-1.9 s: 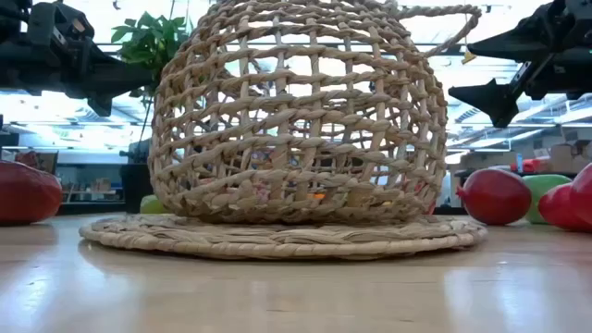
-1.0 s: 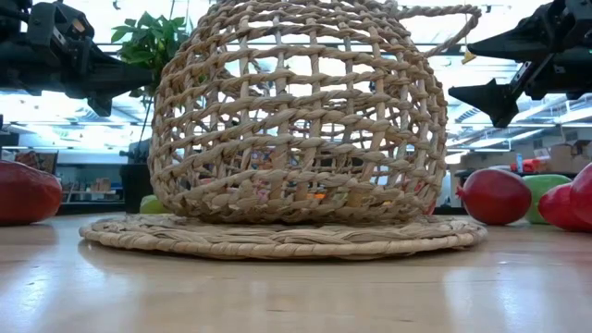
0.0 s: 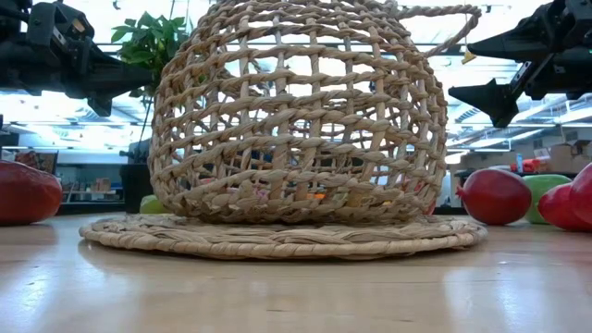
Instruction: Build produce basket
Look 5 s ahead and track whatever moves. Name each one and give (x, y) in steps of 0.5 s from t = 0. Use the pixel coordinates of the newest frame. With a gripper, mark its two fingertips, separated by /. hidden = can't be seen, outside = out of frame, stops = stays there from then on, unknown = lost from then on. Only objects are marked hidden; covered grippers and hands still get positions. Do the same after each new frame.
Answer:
robot's right gripper: (466, 52)/(448, 94) (466, 52)/(448, 94) (466, 52)/(448, 94) (461, 42)/(447, 88) outside/(454, 53) outside/(513, 11) outside outside/(529, 16) outside/(574, 70) outside/(589, 83) outside

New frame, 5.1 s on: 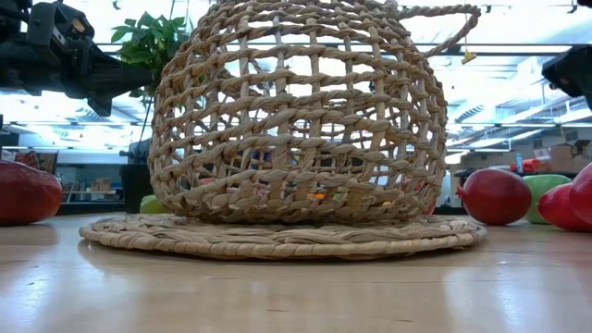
red pomegranate: (588, 195) (588, 195) (588, 195) (588, 195) (586, 190) (584, 183) (582, 176) (543, 37) hidden hidden hidden
robot's right gripper: outside outside/(580, 139) outside/(559, 140) outside outside outside/(582, 204) outside/(586, 183) outside/(513, 66) outside outside outside

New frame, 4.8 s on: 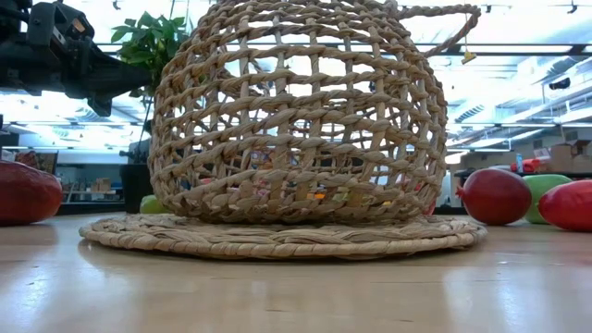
red pomegranate: hidden hidden hidden hidden hidden hidden (318, 16) (310, 18) (306, 56) (300, 95) (299, 103)
robot's right gripper: outside outside outside outside outside outside outside/(324, 29) outside/(314, 27) (291, 40)/(314, 91) (304, 90)/(311, 120) (317, 103)/(299, 120)

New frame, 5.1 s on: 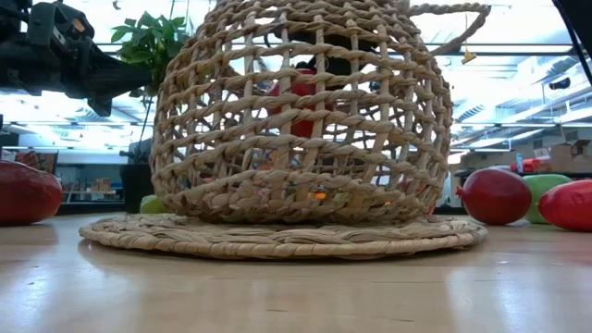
woven wicker basket: (302, 108) (308, 110) (313, 112) stops
red pomegranate: (300, 104) (299, 98) (299, 93) (287, 158) (256, 174) stops
robot's left gripper: (153, 80)/(152, 78) (153, 80)/(152, 78) (153, 80)/(152, 78) (152, 80)/(152, 78) (152, 52)/(152, 49) stops
robot's right gripper: (323, 105)/(301, 124) (337, 117)/(309, 137) (315, 94)/(301, 106) (324, 94)/(307, 108) (327, 69)/(312, 83) (352, 23)/(352, 46) (400, 33)/(407, 52) (411, 103)/(424, 117) (419, 160)/(416, 167) (422, 166)/(402, 171) (423, 185)/(400, 187)

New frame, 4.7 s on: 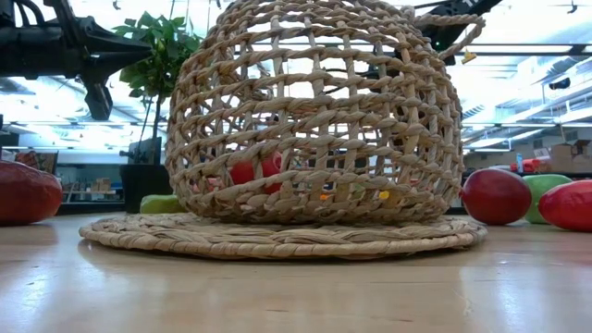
robot's right gripper: (416, 167)/(394, 170) (422, 193)/(399, 192) (421, 199)/(400, 197) (404, 178)/(389, 178) (368, 112)/(362, 116) (337, 34)/(336, 45) outside outside outside outside outside

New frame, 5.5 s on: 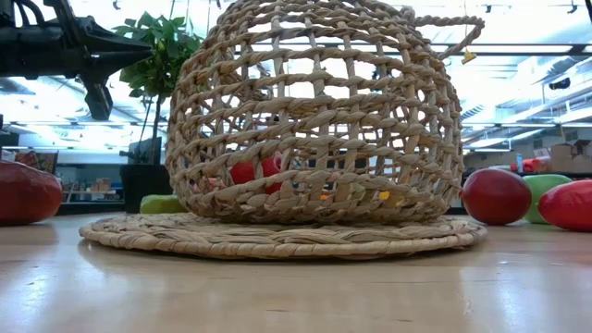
red round fruit: hidden hidden (303, 6) (297, 39) (309, 104) (322, 151) (322, 178) (333, 178) (321, 178) (323, 178) (344, 177)
robot's right gripper: outside outside outside (303, 21)/(282, 25) (323, 115)/(297, 107) (339, 138)/(308, 130) (332, 119)/(307, 115) (326, 56)/(329, 45) (370, 88)/(384, 86) (375, 153)/(395, 154) (378, 186)/(403, 187)

